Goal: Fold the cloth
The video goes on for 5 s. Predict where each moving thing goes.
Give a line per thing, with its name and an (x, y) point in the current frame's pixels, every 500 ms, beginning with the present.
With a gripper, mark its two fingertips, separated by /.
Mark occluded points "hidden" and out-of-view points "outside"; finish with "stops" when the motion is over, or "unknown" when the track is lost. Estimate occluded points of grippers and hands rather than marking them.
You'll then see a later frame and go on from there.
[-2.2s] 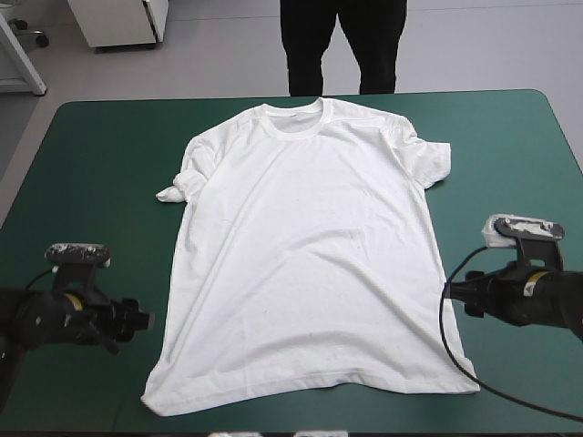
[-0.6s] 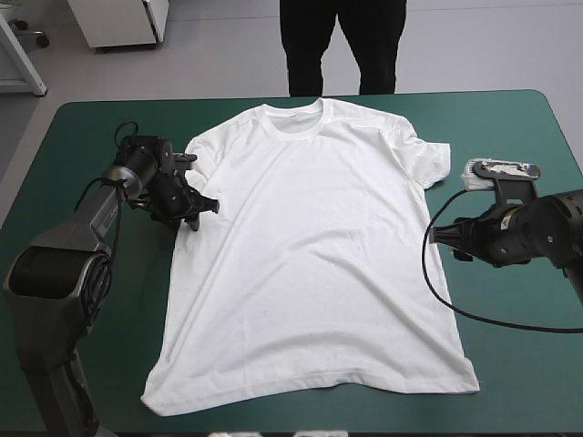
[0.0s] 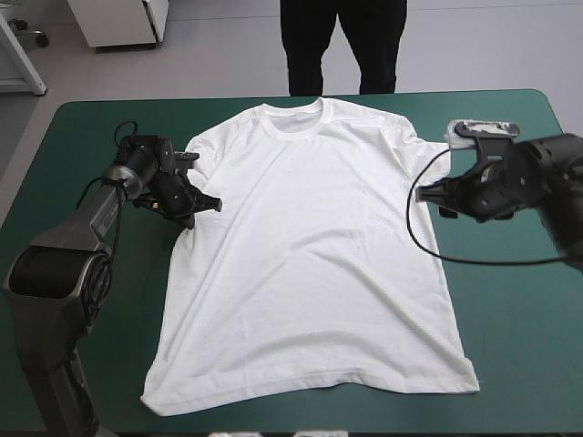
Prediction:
white T-shirt: (308, 258) (308, 258) (308, 258) (308, 258) (308, 256) (306, 221) (302, 165) (299, 109) (295, 106) (305, 103) (307, 161)
left gripper: (189, 228)/(192, 228) (189, 228)/(192, 228) (189, 228)/(192, 228) (189, 228)/(192, 228) (186, 208)/(190, 208) (170, 149)/(174, 149) (144, 79)/(149, 79) (118, 15)/(123, 15) (139, 3)/(144, 3) (163, 52)/(168, 52) (170, 174)/(175, 174)
right gripper: (444, 208)/(487, 211) (425, 198)/(457, 199) (411, 207)/(436, 209) (413, 209)/(425, 210) (417, 197)/(421, 197) (433, 148)/(437, 148) (447, 84)/(452, 84) (457, 22)/(462, 22) (438, 11)/(444, 11) (432, 55)/(437, 55) (431, 175)/(436, 175)

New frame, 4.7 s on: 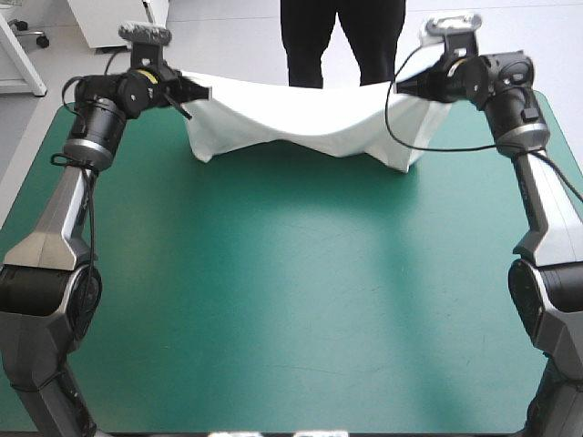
white T-shirt: (312, 118) (303, 197) (302, 221) (301, 244) (301, 249) stops
left gripper: (175, 96)/(179, 96) (166, 238)/(171, 238) (148, 266)/(168, 266) (130, 291)/(166, 290) (104, 260)/(150, 259) (93, 249)/(142, 249) (101, 270)/(147, 269) (122, 291)/(159, 288) (145, 277)/(168, 275) (168, 263)/(178, 263) (184, 261)/(198, 263)
right gripper: (428, 96)/(433, 96) (433, 241)/(438, 241) (431, 269)/(450, 270) (429, 293)/(462, 295) (433, 253)/(474, 255) (439, 232)/(482, 234) (443, 233)/(486, 235) stops

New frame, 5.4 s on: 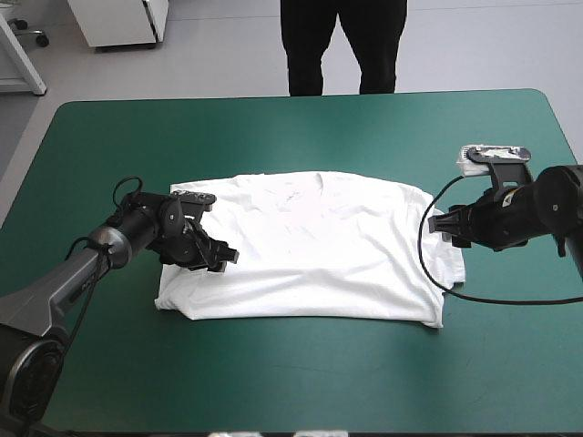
left gripper: (192, 265)/(220, 269) (160, 259)/(192, 266) (148, 257)/(181, 265) (147, 257)/(180, 266) (146, 258)/(179, 267) (146, 258)/(179, 267) (146, 258)/(179, 267) (144, 260)/(178, 269) (137, 266)/(174, 273) (128, 285)/(169, 289) (145, 301)/(177, 305)
right gripper: (445, 233)/(488, 235) (446, 234)/(485, 237) (444, 240)/(478, 244) (445, 246)/(464, 248) (442, 241)/(447, 241) (421, 225)/(426, 225) (383, 237)/(388, 237) (366, 237)/(381, 237) (388, 232)/(421, 231) (417, 253)/(453, 254) (421, 257)/(455, 258)

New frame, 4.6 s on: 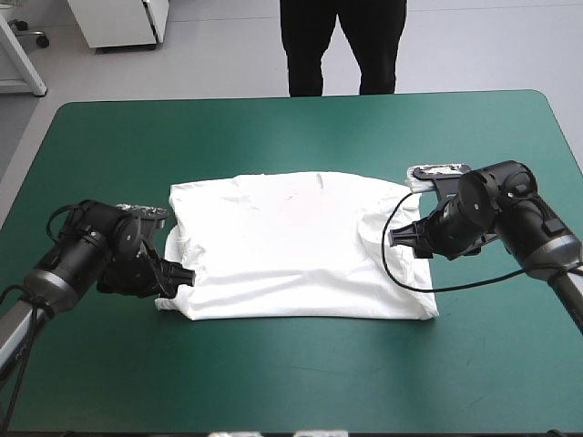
white T-shirt: (297, 247) (297, 247) (297, 247) (297, 247) (297, 247) (297, 247) (297, 248) (292, 219) (294, 207) (294, 201) (294, 201)
left gripper: (128, 291)/(169, 296) (148, 303)/(178, 307) (168, 309)/(183, 311) (178, 309)/(182, 310) (178, 309)/(182, 310) (178, 309)/(182, 310) (172, 309)/(177, 310) (165, 246)/(169, 246) (184, 191)/(189, 192) (189, 183)/(193, 184) (181, 183)/(198, 185)
right gripper: (418, 255)/(454, 256) (422, 257)/(455, 258) (421, 261)/(457, 262) (418, 281)/(459, 281) (417, 306)/(453, 308) (418, 315)/(435, 318) (418, 317)/(423, 318) (415, 247)/(420, 247) (410, 195)/(414, 195) (405, 180)/(410, 181) (397, 174)/(419, 175)

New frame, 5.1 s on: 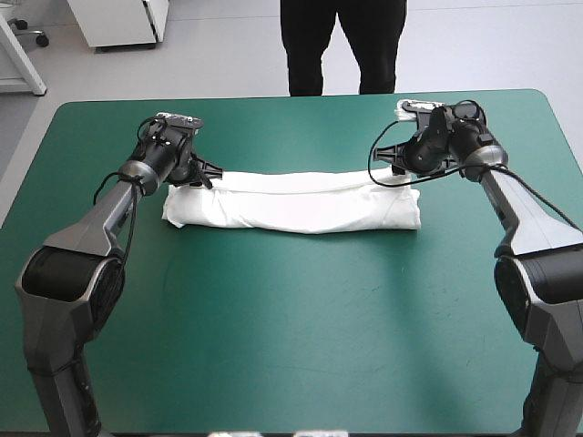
white T-shirt: (294, 201) (292, 200) (292, 200) (292, 200) (292, 200) (291, 200) (289, 199) (285, 196) (283, 191) (280, 186) (274, 182)
left gripper: (180, 183)/(199, 185) (193, 156)/(217, 158) (269, 188)/(279, 190) (292, 209)/(297, 210) (292, 209)/(297, 210) (292, 209)/(297, 210) (292, 209)/(297, 210) (292, 209)/(297, 210) (289, 209)/(294, 210) (287, 208)/(292, 209) (258, 192)/(263, 193)
right gripper: (396, 173)/(420, 175) (402, 169)/(429, 172) (404, 169)/(429, 172) (408, 170)/(434, 172) (397, 191)/(428, 199) (389, 193)/(410, 200) (381, 196)/(391, 200) (372, 189)/(377, 192) (363, 175)/(368, 177) (357, 161)/(363, 163) (349, 149)/(355, 151)

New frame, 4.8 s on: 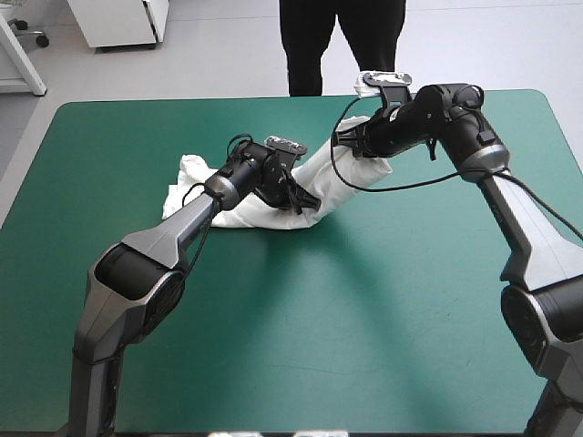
white T-shirt: (278, 183) (269, 180) (249, 187) (234, 193) (229, 195) (228, 195) (228, 194) (271, 196) (326, 198) (381, 200) (443, 208)
left gripper: (286, 207)/(291, 208) (217, 171)/(221, 172) (162, 218)/(167, 218) (130, 249)/(136, 250) (136, 249)/(141, 250) stops
right gripper: (355, 154)/(361, 156) (340, 142)/(346, 144) (279, 165)/(284, 167) (231, 181)/(243, 182) (243, 178)/(268, 179) (278, 178)/(301, 178) (277, 193)/(287, 193) (317, 199)/(324, 200) (370, 204)/(376, 205) (422, 209)/(428, 211) (489, 226)/(494, 228)

